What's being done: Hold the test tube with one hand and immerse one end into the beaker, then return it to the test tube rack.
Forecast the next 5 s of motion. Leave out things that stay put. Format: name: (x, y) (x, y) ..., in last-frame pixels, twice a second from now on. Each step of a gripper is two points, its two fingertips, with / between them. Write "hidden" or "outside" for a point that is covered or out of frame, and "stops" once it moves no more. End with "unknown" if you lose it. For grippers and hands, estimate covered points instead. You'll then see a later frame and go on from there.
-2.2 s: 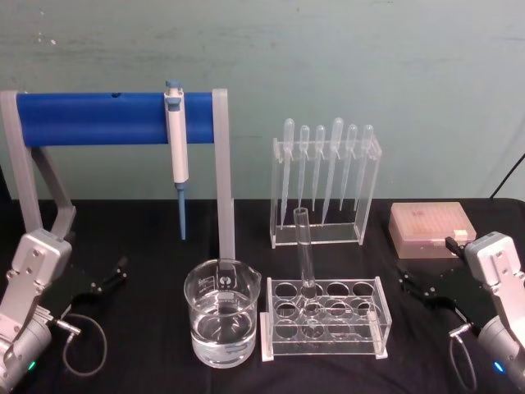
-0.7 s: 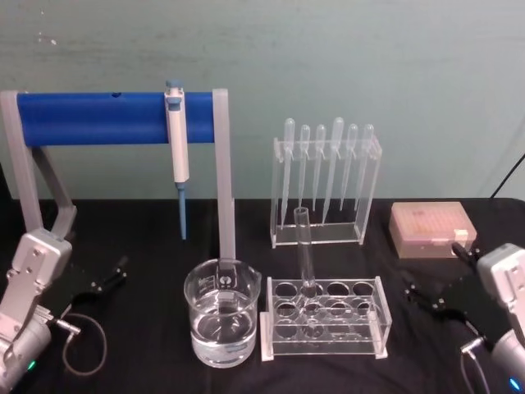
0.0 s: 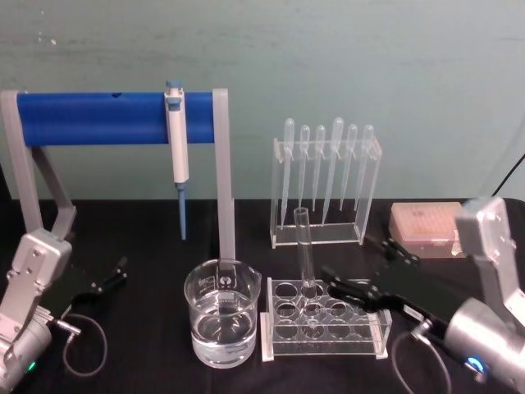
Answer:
glass test tube: (307, 265) (307, 265) (307, 265) (308, 265) (310, 261) (314, 244) (318, 226) (316, 212) (294, 210) (271, 207) (251, 209)
robot's right gripper: (325, 273)/(366, 242) (289, 243)/(326, 219) (274, 238)/(308, 214) (279, 229)/(299, 216) (290, 220)/(299, 214) (303, 180)/(313, 174) (305, 165)/(315, 158) (304, 166)/(314, 159) (304, 166)/(314, 159) (293, 151)/(303, 144) (221, 158)/(232, 150)

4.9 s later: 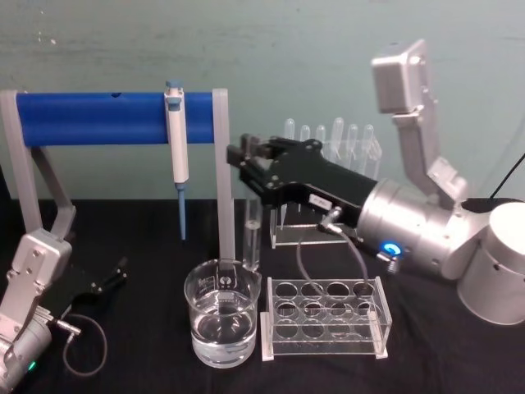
glass test tube: (253, 205) (243, 225) (233, 246) (225, 263) (223, 271) (221, 275) (220, 278) stops
robot's right gripper: (231, 154)/(242, 145) (202, 182)/(212, 173) (203, 208)/(213, 198) (201, 225)/(210, 215) (202, 232)/(211, 222) (199, 238)/(208, 228) (200, 243)/(209, 233) stops

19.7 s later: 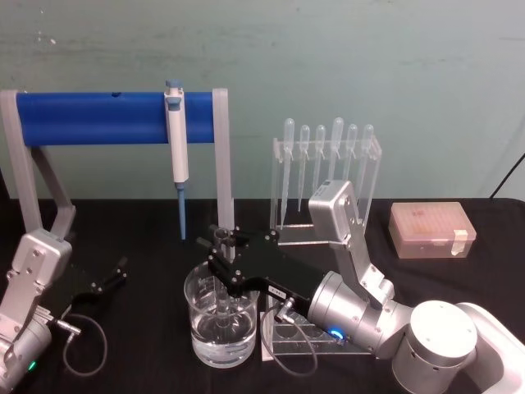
glass test tube: (222, 280) (222, 280) (222, 280) (222, 277) (219, 263) (233, 223) (291, 209) (321, 228) (320, 248) (319, 253) (319, 257)
robot's right gripper: (202, 244)/(211, 234) (202, 244)/(211, 234) (202, 244)/(211, 234) (202, 244)/(211, 234) (198, 236)/(207, 226) (200, 177)/(210, 167) (283, 150)/(293, 140) (306, 190)/(316, 181) (302, 202)/(312, 194) (303, 207)/(313, 200) (303, 209)/(312, 202)

